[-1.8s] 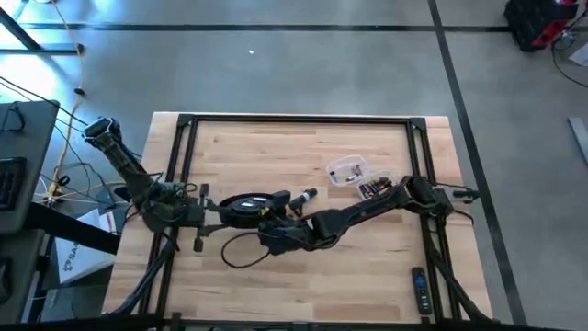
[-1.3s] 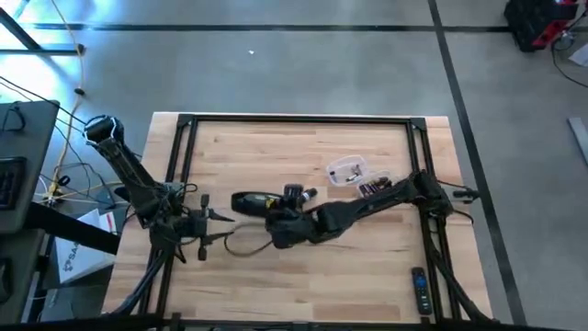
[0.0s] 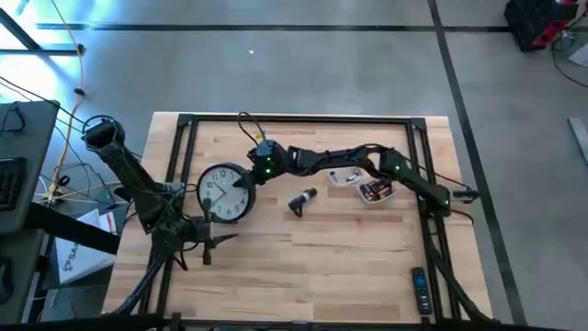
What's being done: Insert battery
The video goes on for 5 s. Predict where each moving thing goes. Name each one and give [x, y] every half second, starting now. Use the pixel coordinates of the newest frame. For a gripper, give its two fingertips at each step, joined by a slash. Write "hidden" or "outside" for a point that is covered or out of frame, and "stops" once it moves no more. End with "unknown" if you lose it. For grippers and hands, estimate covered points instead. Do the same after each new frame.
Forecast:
right gripper: [233, 185]/[237, 188] [233, 187]/[237, 190] [233, 189]/[237, 192] [235, 192]/[239, 195] [245, 188]/[249, 192] [251, 193]/[251, 188] [246, 195]/[246, 188] [261, 203]/[261, 193] [284, 207]/[281, 193] [298, 205]/[293, 192] [294, 201]/[291, 191]

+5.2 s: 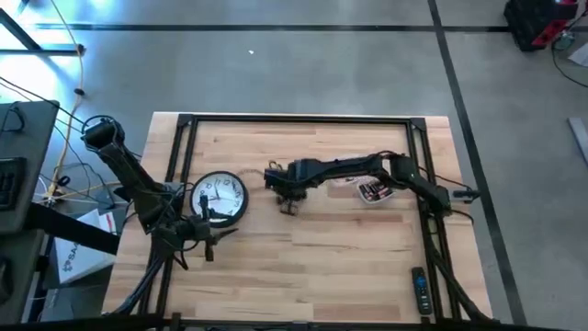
left gripper: [234, 217]/[239, 229] [234, 217]/[239, 229] [234, 216]/[239, 228] [234, 216]/[239, 228] [234, 216]/[240, 228] [234, 216]/[240, 228] [234, 216]/[240, 228] [247, 223]/[250, 234] [263, 231]/[263, 242] [275, 241]/[274, 253] [282, 257]/[280, 269]
right gripper: [288, 199]/[288, 190] [285, 198]/[283, 190] [281, 197]/[279, 189] [275, 195]/[273, 188] [261, 193]/[259, 186] [259, 194]/[258, 186] [258, 196]/[257, 186] [286, 221]/[286, 209] [321, 252]/[322, 237] [356, 275]/[360, 262] [390, 286]/[400, 280]

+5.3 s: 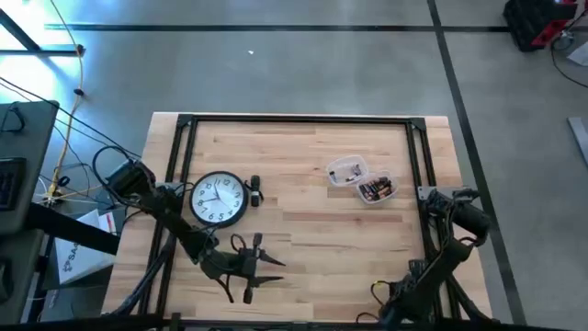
black remote control: [421, 291] [388, 278] [356, 266] [331, 257] [332, 257] [332, 257] [329, 257] [325, 250] [308, 246] [284, 258] [280, 266]
left gripper: [286, 266]/[284, 278] [285, 266]/[283, 278] [284, 266]/[283, 278] [288, 262]/[286, 274] [294, 257]/[292, 268] [299, 253]/[298, 264] [298, 253]/[297, 264] [294, 251]/[292, 262] [290, 248]/[287, 260] [290, 251]/[284, 264] [288, 258]/[280, 270]
right gripper: [411, 292]/[424, 291] [380, 281]/[392, 278] [350, 269]/[361, 266] [326, 260]/[337, 257] [327, 263]/[339, 259] [328, 265]/[339, 260] [325, 264]/[337, 259] [323, 259]/[333, 253] [309, 255]/[317, 247] [289, 265]/[293, 255] [286, 273]/[290, 262]

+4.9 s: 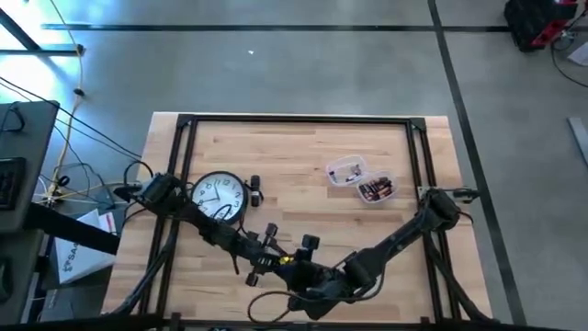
black remote control: [279, 265] [282, 271] [288, 276] [285, 273] [283, 272] [286, 264] [286, 257] [282, 252] [275, 243] stops
left gripper: [289, 257]/[282, 268] [280, 262]/[273, 274] [281, 267]/[275, 279] [282, 265]/[275, 281] [282, 263]/[275, 281] [281, 253]/[278, 268] [282, 246]/[280, 261] [284, 244]/[282, 257] [285, 236]/[284, 248] stops
right gripper: [285, 271]/[289, 261] [288, 278]/[293, 268] [288, 280]/[292, 270] [286, 277]/[290, 267] [284, 275]/[288, 265] [284, 271]/[287, 259] [284, 267]/[285, 253] [282, 262]/[284, 249] [275, 250]/[278, 238] stops

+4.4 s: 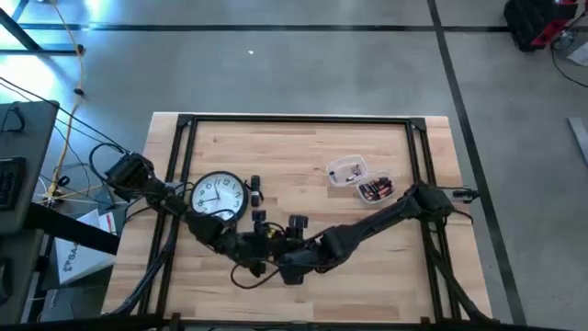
black remote control: [273, 242] [272, 244] [271, 246] [278, 248] [288, 249] [295, 245] [297, 234] [298, 232] [299, 246] [298, 251] [298, 257]
left gripper: [284, 235]/[283, 247] [283, 238]/[282, 250] [282, 241]/[281, 253] [276, 237]/[276, 250] [265, 228]/[267, 243] [258, 222]/[261, 238] [256, 218]/[260, 234] [265, 220]/[267, 236] [288, 229]/[287, 246] [292, 236]/[289, 253] [296, 243]/[291, 260]
right gripper: [273, 247]/[275, 236] [272, 249]/[274, 239] [271, 251]/[273, 241] [276, 253]/[280, 243] [285, 255]/[291, 245] [292, 252]/[299, 243] [295, 243]/[303, 235] [297, 242]/[304, 233] [296, 250]/[300, 240] [296, 255]/[298, 246] [295, 260]/[297, 251]

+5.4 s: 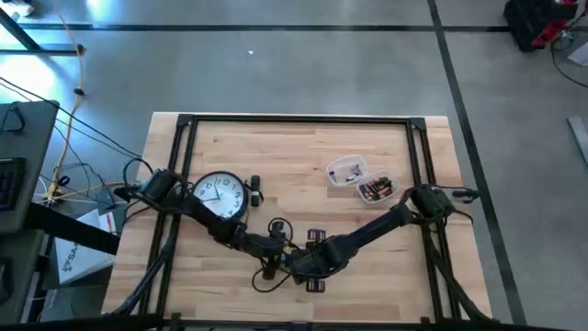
left gripper: [300, 248]/[293, 266] [300, 249]/[293, 267] [300, 249]/[293, 267] [300, 249]/[293, 267] [300, 250]/[293, 267] [300, 250]/[293, 267] [300, 250]/[293, 267] [299, 250]/[293, 267] [298, 249]/[292, 266] [297, 244]/[290, 261] [286, 224]/[287, 240]
right gripper: [295, 264]/[296, 256] [291, 263]/[292, 256] [290, 263]/[291, 256] [293, 263]/[294, 256] [302, 263]/[303, 256] [308, 263]/[309, 256] [307, 263]/[308, 256] [316, 256]/[318, 248] [322, 237]/[325, 229] [322, 205]/[324, 198] [332, 164]/[329, 156]

